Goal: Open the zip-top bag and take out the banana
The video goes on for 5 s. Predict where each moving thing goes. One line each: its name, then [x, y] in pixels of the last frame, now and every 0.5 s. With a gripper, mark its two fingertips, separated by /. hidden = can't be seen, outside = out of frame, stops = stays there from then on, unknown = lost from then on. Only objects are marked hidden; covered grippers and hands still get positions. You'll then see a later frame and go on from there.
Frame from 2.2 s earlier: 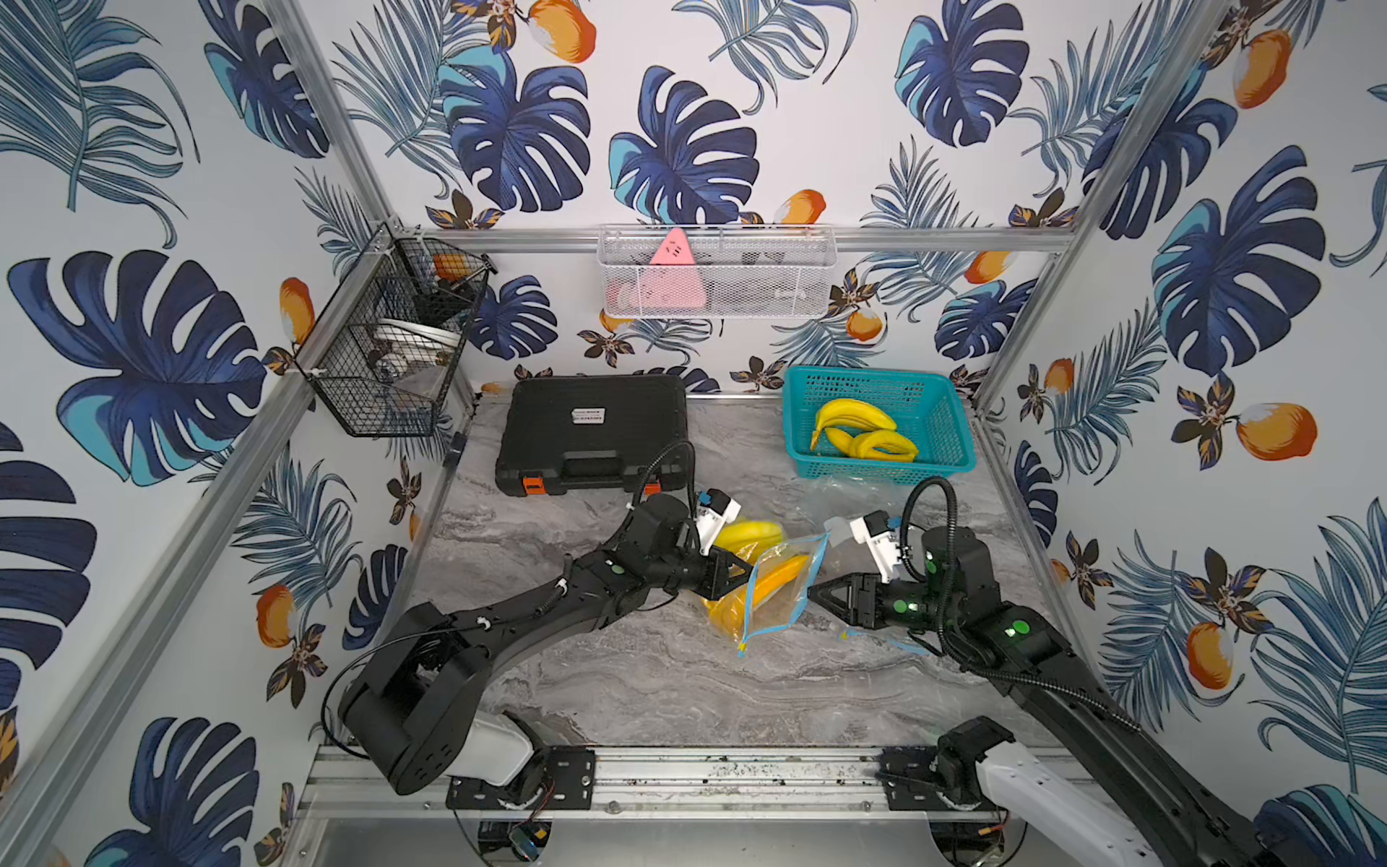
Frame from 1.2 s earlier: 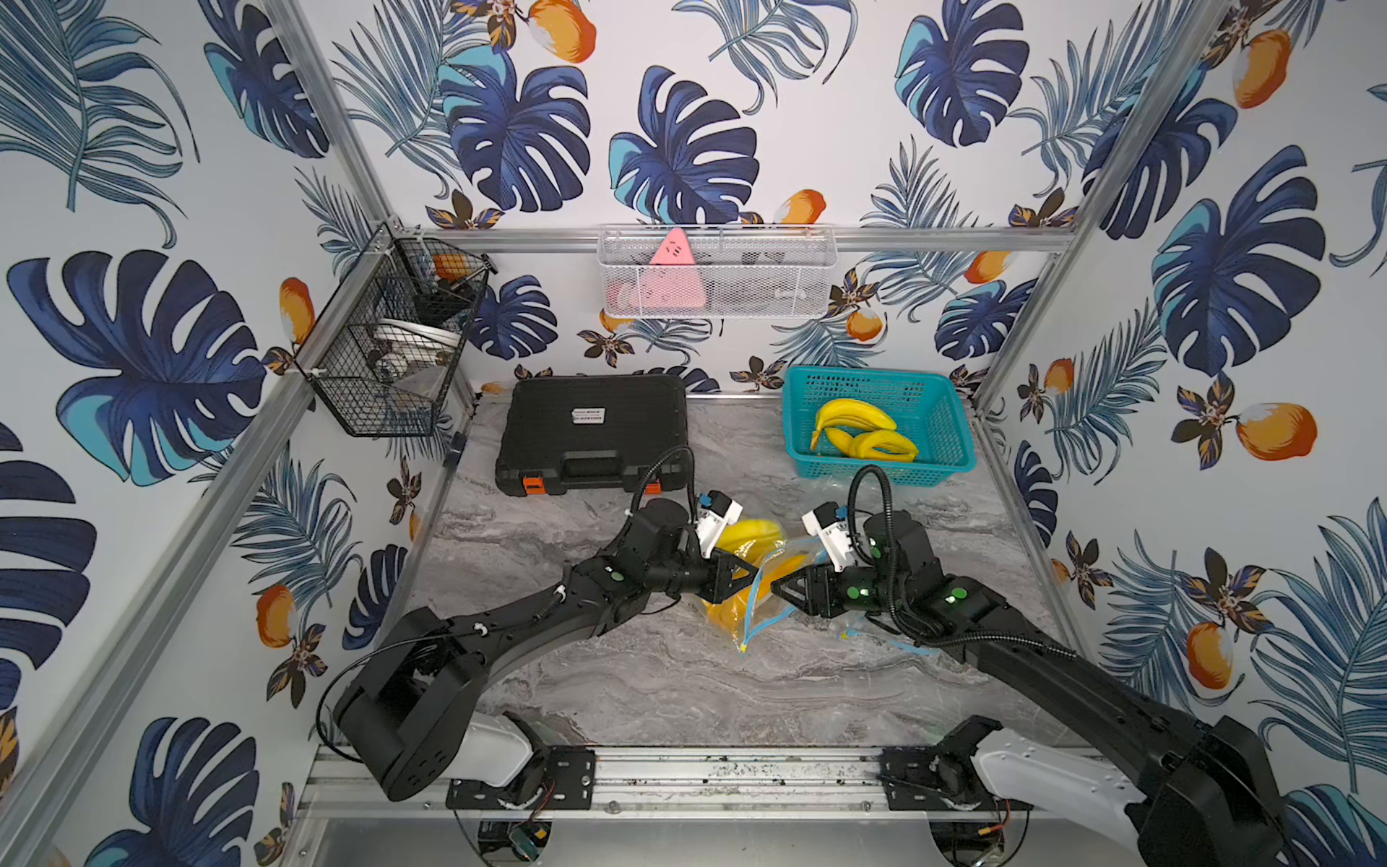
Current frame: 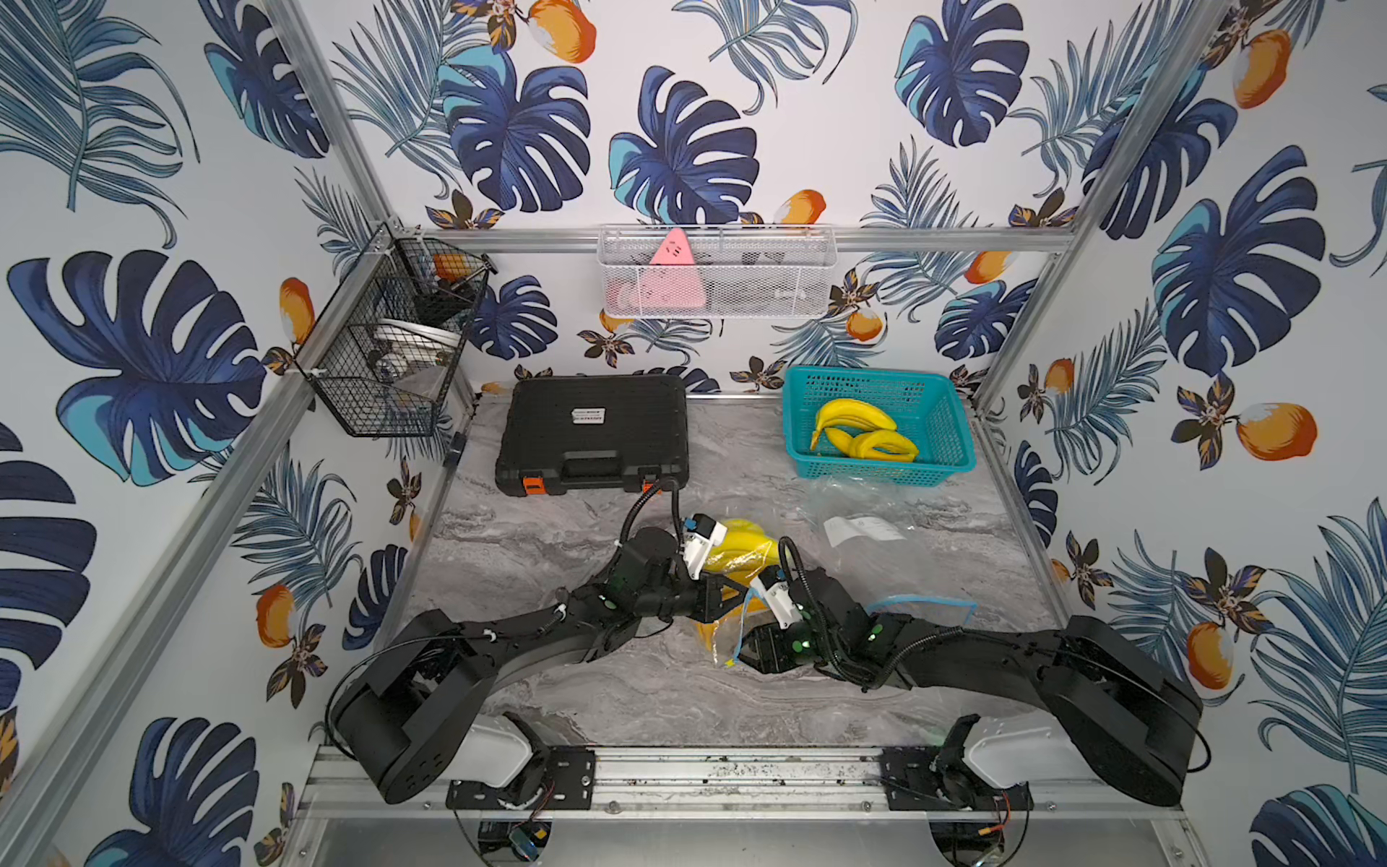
clear zip-top bag with blue zipper: [743, 587] [748, 598] [748, 600] [747, 599] [742, 595] [741, 594] [746, 596] [745, 598] [753, 603] [760, 610] [761, 613]
orange-yellow single banana: [739, 600] [741, 600] [747, 600] [747, 601] [733, 602] [734, 604] [745, 605] [748, 605] [765, 616] [775, 634] [778, 639]
orange-yellow single banana: [743, 581] [739, 585] [740, 584] [740, 584] [734, 587] [736, 587] [754, 589] [754, 590] [761, 595] stops
robot's left gripper: [749, 593]/[750, 594] [726, 558]/[744, 565] [669, 525]/[694, 528] [675, 534]/[691, 535] [697, 571]/[704, 572] [696, 612]/[702, 613] [716, 613]/[720, 613] [714, 608]/[717, 608] [709, 607]/[716, 607] [701, 594]/[723, 597] [705, 597]/[729, 600]
robot's right gripper: [733, 652]/[750, 647] [742, 627]/[760, 627] [760, 623]/[779, 623] [758, 627]/[776, 627] [724, 620]/[741, 621] [715, 628]/[735, 630] [709, 644]/[730, 645] [700, 640]/[712, 640] [731, 651]/[732, 651] [751, 683]/[752, 683] [758, 689]/[759, 688]

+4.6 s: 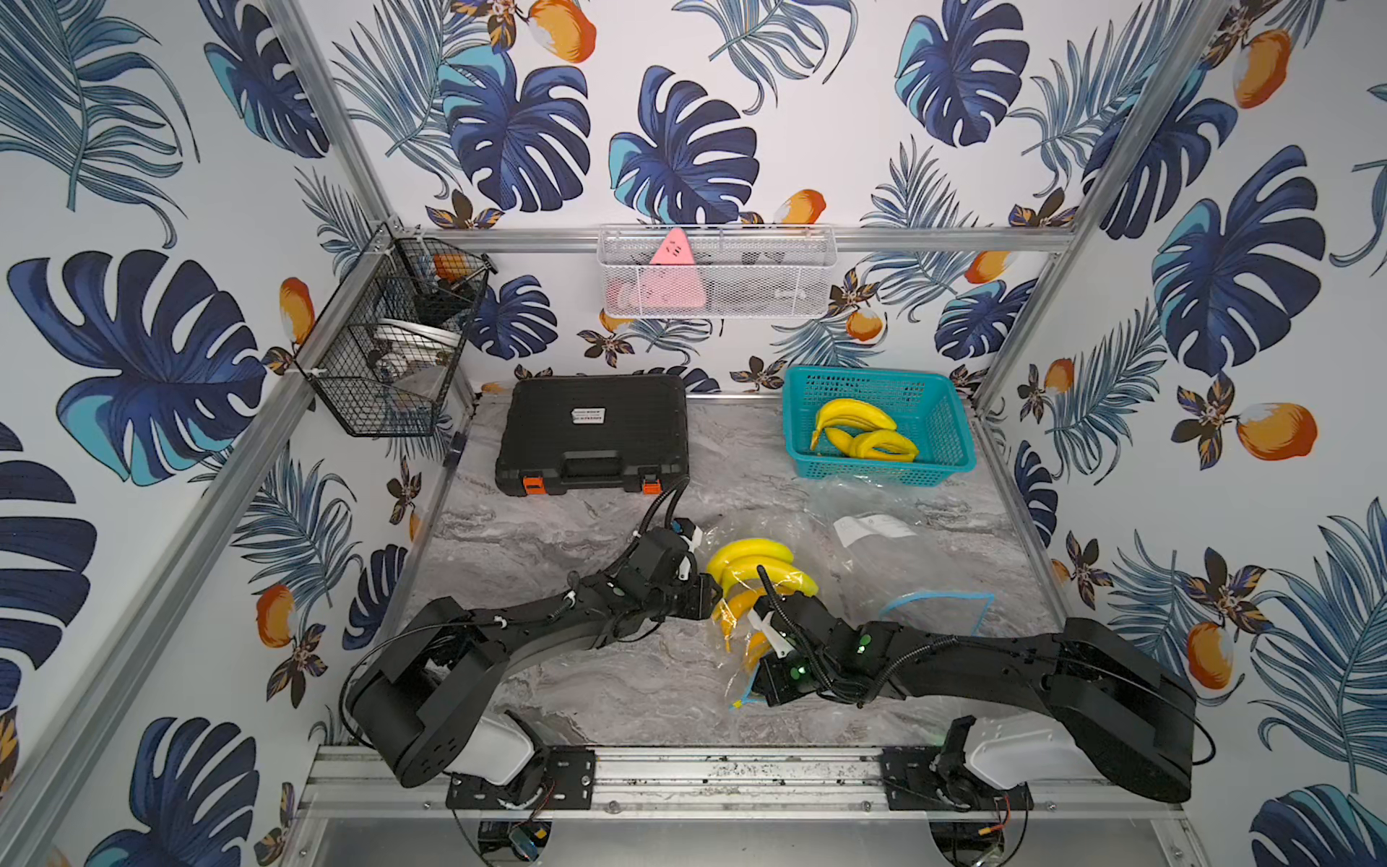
clear zip-top bag with blue zipper: [761, 611] [761, 613] [765, 609] [754, 595] [740, 594] stops
orange-yellow single banana: [776, 637] [778, 639] [776, 637] [779, 646] [813, 568] [854, 468] [876, 423] [863, 426] stops
orange-yellow single banana: [763, 600] [763, 605] [767, 600] [753, 588] [742, 587] stops
yellow banana bunch: [759, 566] [759, 566] [759, 555] [750, 548] [740, 547] [730, 548] stops
robot's left gripper: [700, 591]/[722, 594] [707, 601]/[729, 603] [723, 595]/[726, 595] [699, 560]/[701, 560] [680, 561]/[681, 561] [673, 553]/[674, 553] [678, 549]/[679, 549] [677, 553]/[678, 553] [673, 563]/[674, 563] stops
robot's right gripper: [752, 686]/[754, 686] [757, 686]/[758, 686] [757, 686]/[758, 685] [759, 686]/[760, 686] [773, 682]/[773, 681] [814, 512]/[815, 512] [852, 433]/[853, 434] [835, 440]/[856, 444] [783, 567]/[800, 560] [723, 721]/[741, 704] [724, 673]/[747, 661]

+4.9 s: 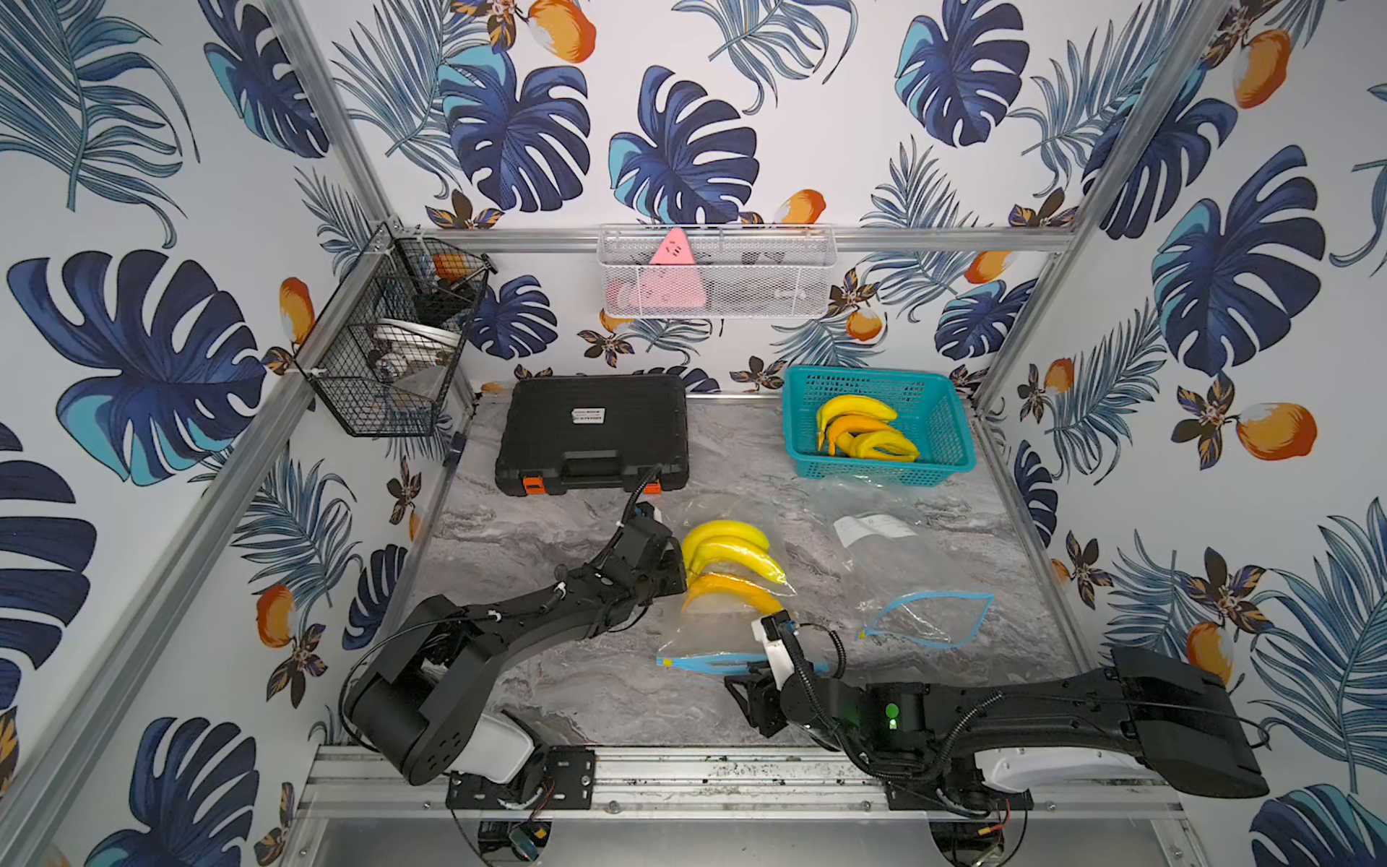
orange-yellow single banana: [737, 594] [735, 596] [735, 600] [736, 604] [737, 608] [735, 602] [736, 599] [744, 623] [744, 651] [781, 648] [843, 522]
robot's left gripper: [677, 567]/[678, 567] [677, 573]/[678, 572] [684, 585]/[686, 585] [687, 587]/[688, 587] [697, 600]/[698, 600] [686, 599]/[687, 599] [691, 604]/[692, 604] [681, 594]/[682, 593] [676, 586]/[677, 586] stops
robot's right gripper: [726, 680]/[749, 668] [714, 645]/[743, 636] [697, 634]/[722, 629] [705, 648]/[734, 642] [694, 634]/[722, 632] [681, 615]/[712, 615] [704, 612]/[704, 612] [728, 656]/[729, 656] [741, 685]/[742, 684] [788, 698]/[788, 697] [820, 537]/[822, 536]

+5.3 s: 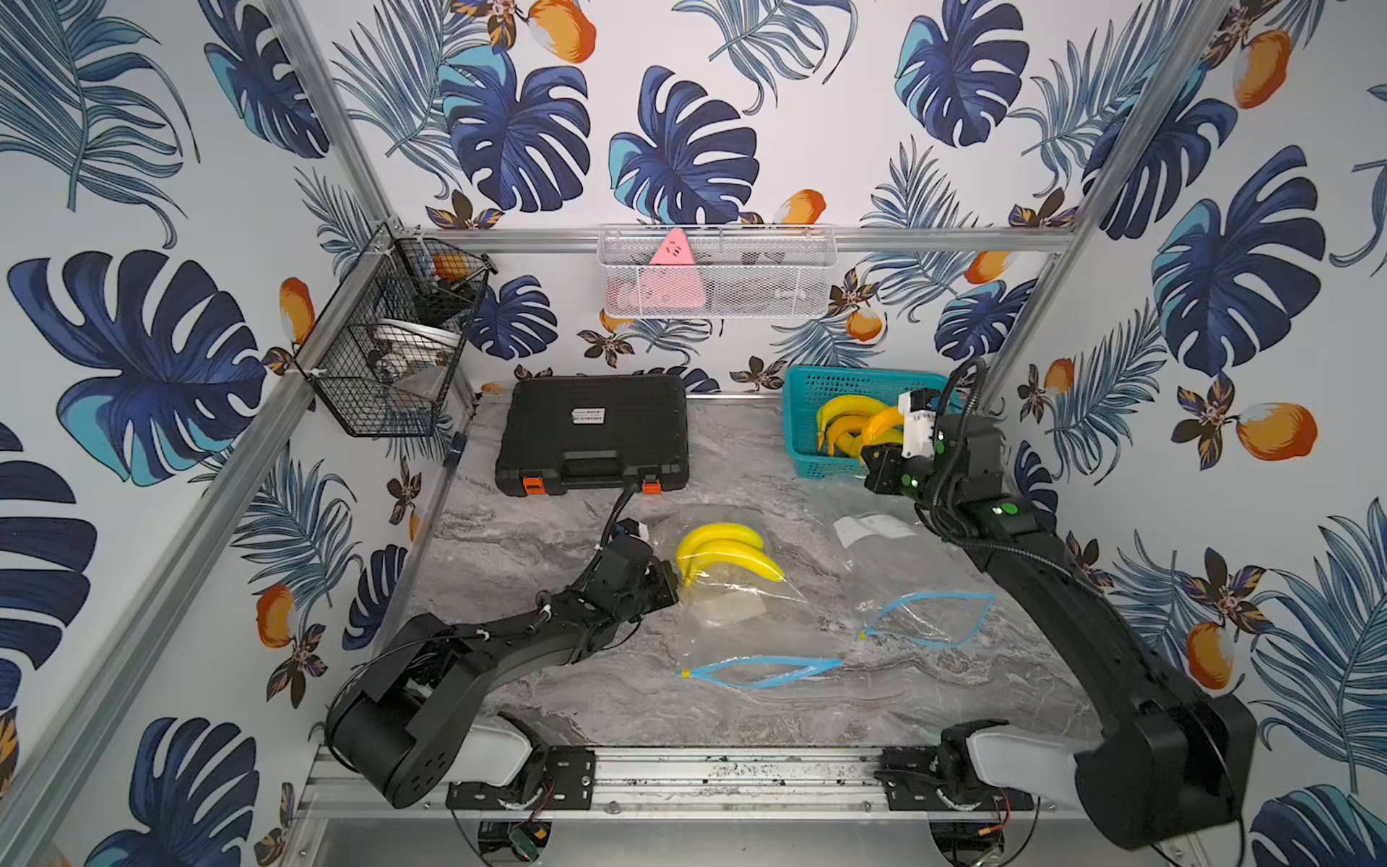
robot's left gripper: [674, 579]/[675, 579] [677, 581]/[678, 581] [676, 582]/[677, 582] [673, 577]/[674, 577] [671, 582]/[672, 582] [671, 580]/[672, 580] [680, 592]/[680, 592] [681, 606]/[682, 605] [681, 605]/[682, 604] [683, 618]/[687, 618] [631, 567]/[668, 568]
robot's right gripper: [864, 450]/[865, 451] [829, 435]/[839, 437] [825, 481]/[852, 477] [761, 710]/[773, 693] [733, 711]/[751, 695] [734, 688]/[756, 676] [719, 651]/[749, 641] [723, 623]/[753, 614] [716, 629]/[746, 619] [707, 622]/[734, 612] [723, 622]/[751, 611]

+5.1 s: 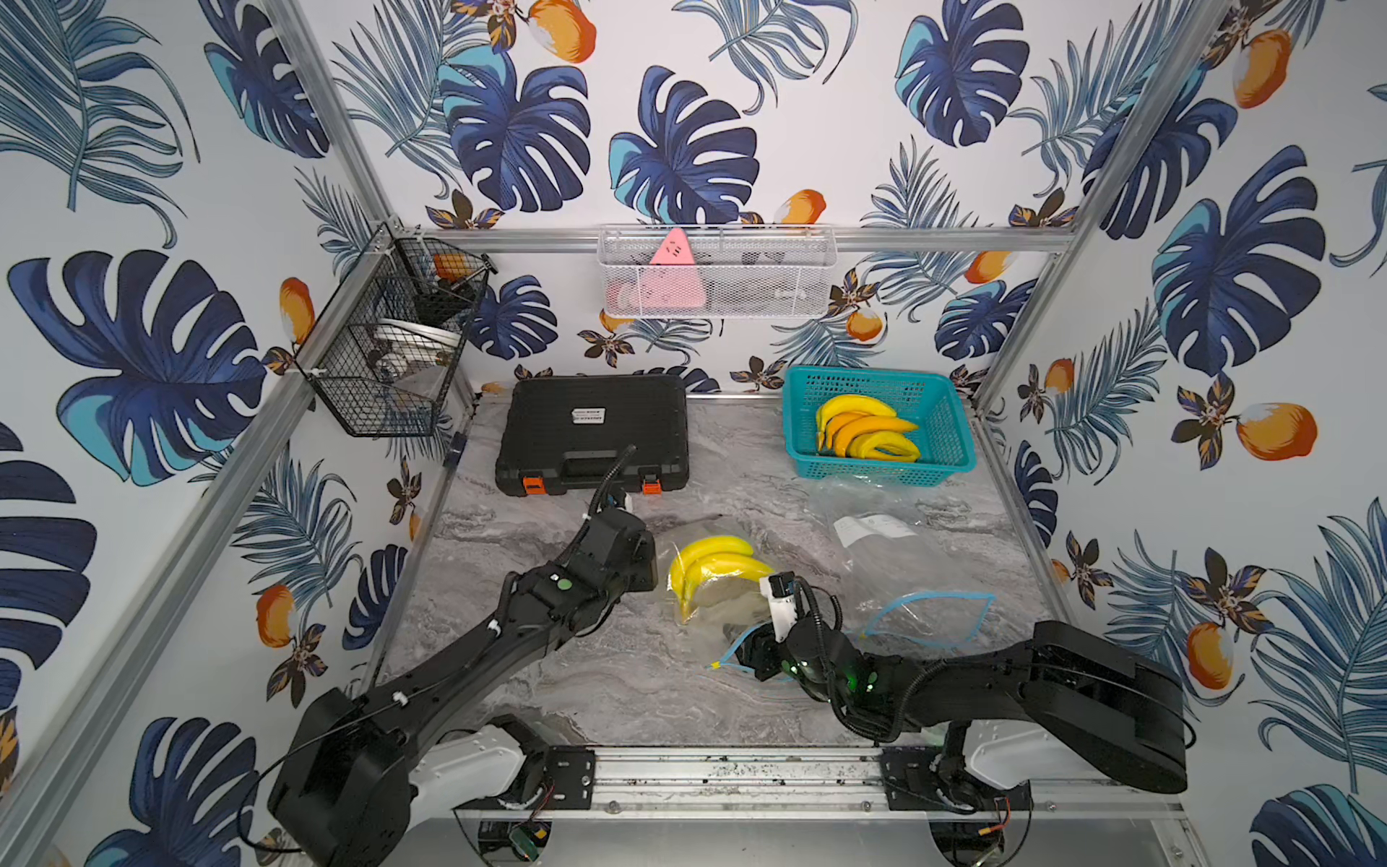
clear zip-top bag with blue zipper: [726, 600] [731, 600] [739, 602] [743, 603] [742, 603] [739, 604] [737, 603] [748, 601] [767, 598] [793, 592] [802, 585]
yellow banana bunch: [717, 568] [722, 566] [732, 572] [737, 578] [735, 580] [732, 582] [732, 583] [740, 583] [757, 580] [784, 571] [798, 561]
robot's left gripper: [627, 555]/[656, 554] [653, 546]/[667, 545] [684, 565]/[685, 565] [687, 576]/[688, 576] [687, 578]/[688, 578] [683, 582]/[684, 582] [681, 587]/[681, 587] [678, 584]/[679, 584] [684, 560]/[685, 560] [663, 516]/[663, 516] [666, 563]/[686, 553]
robot's right gripper: [726, 626]/[754, 615] [735, 618]/[764, 607] [722, 626]/[750, 615] [721, 621]/[747, 614] [712, 617]/[740, 609] [700, 619]/[725, 610] [681, 611]/[708, 603] [696, 607]/[706, 605] [733, 625]/[740, 622] [780, 632]/[786, 628] [794, 612]/[801, 608]

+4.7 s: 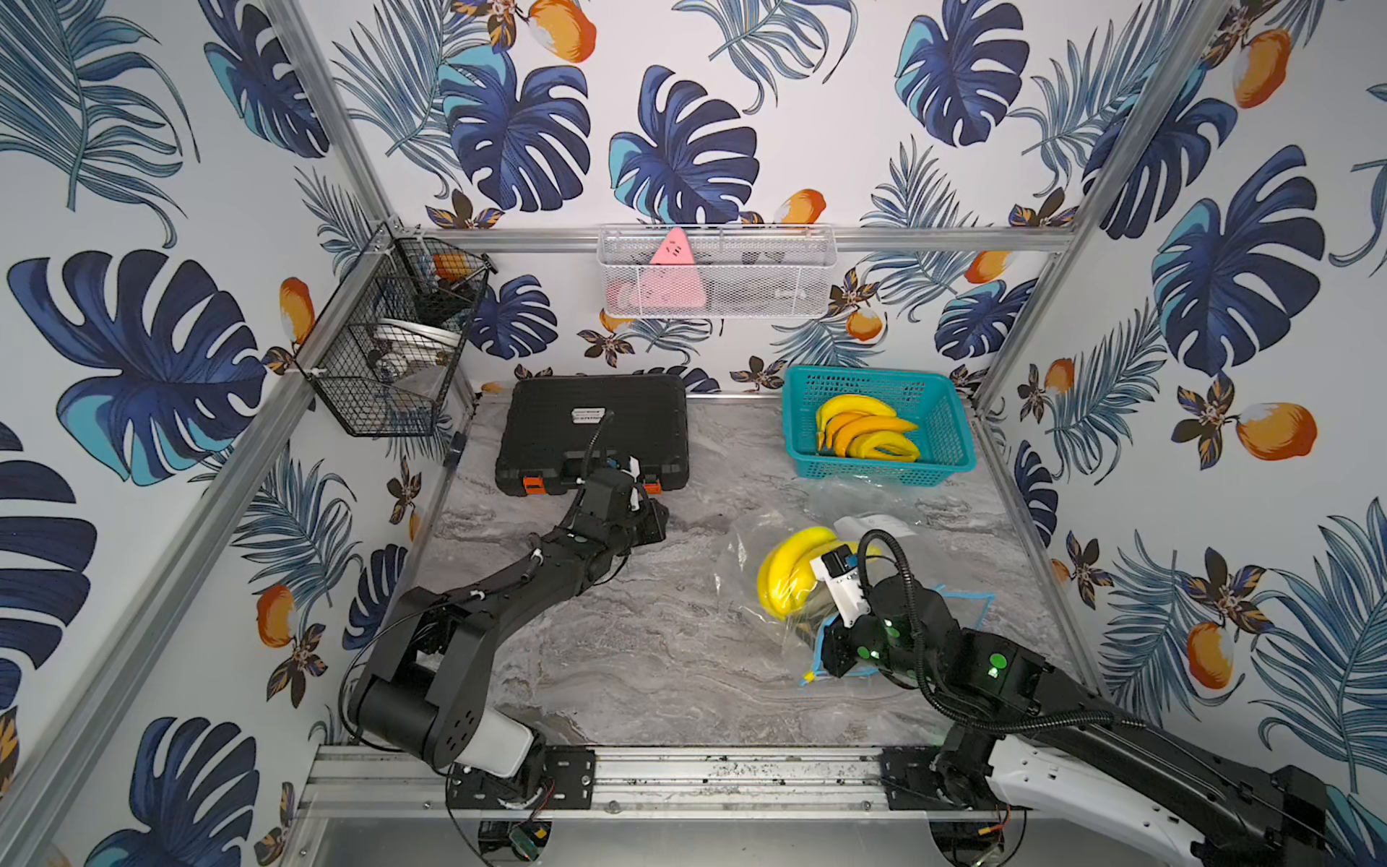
clear zip-top bag with blue zipper: [804, 590] [800, 582] [791, 572] [785, 567] [771, 560] [754, 553] [728, 548] [726, 553] stops
yellow banana bunch: [795, 568] [799, 557] [786, 546] [781, 541] [781, 554] [782, 572] [774, 605] [819, 527] [856, 410] [847, 413] [828, 411]
robot's left gripper: [655, 516]/[669, 513] [675, 565]/[691, 547] [710, 548]/[717, 527] [718, 531]/[718, 530] [705, 528]/[706, 527] [657, 508]/[657, 507] [639, 479]/[640, 479] [645, 475]/[645, 474] [619, 491]/[667, 485] [581, 512]/[633, 517] [551, 534]/[602, 539]
robot's right gripper: [789, 621]/[796, 617] [788, 603]/[794, 600] [768, 593]/[775, 589] [760, 587]/[766, 584] [771, 591]/[778, 588] [783, 612]/[790, 608] [794, 640]/[798, 635] [823, 572]/[830, 567] [854, 425]/[860, 426] [848, 459]/[892, 461] [890, 530]/[941, 542]

